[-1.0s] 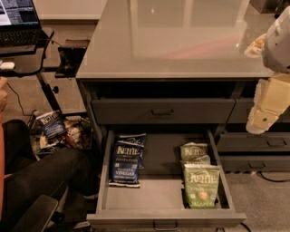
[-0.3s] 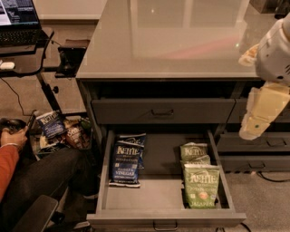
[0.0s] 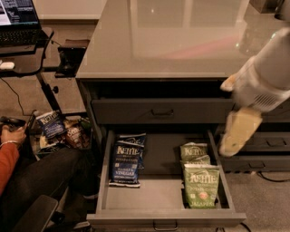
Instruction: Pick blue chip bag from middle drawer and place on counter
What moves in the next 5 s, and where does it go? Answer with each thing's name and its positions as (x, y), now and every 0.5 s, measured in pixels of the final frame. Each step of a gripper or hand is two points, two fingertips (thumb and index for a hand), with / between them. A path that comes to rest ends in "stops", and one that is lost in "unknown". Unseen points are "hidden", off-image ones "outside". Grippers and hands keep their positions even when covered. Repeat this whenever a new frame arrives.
robot gripper with yellow fingers: (225, 153)/(222, 87) (205, 161)/(204, 104) (196, 162)/(197, 107) (178, 165)/(182, 115) (161, 168)/(166, 124) (148, 170)/(156, 130) (145, 172)/(154, 133) (140, 174)/(149, 136) (136, 174)/(144, 138) (131, 175)/(138, 140) (127, 173)/(133, 144)
human hand: (5, 126)/(25, 125) (1, 123)/(22, 122) (0, 122)/(20, 116) outside outside outside (1, 125)/(11, 120) (1, 122)/(11, 118) (0, 122)/(4, 119) (0, 129)/(6, 126) (0, 133)/(8, 129)

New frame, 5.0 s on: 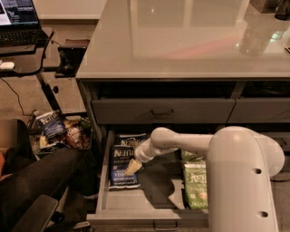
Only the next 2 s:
blue chip bag: (131, 151) (131, 151) (131, 150) (130, 148) (129, 145)
robot gripper with yellow fingers: (127, 173)/(133, 144) (127, 168)/(131, 149) (127, 166)/(130, 152) (128, 165)/(130, 154) (128, 164)/(130, 156)

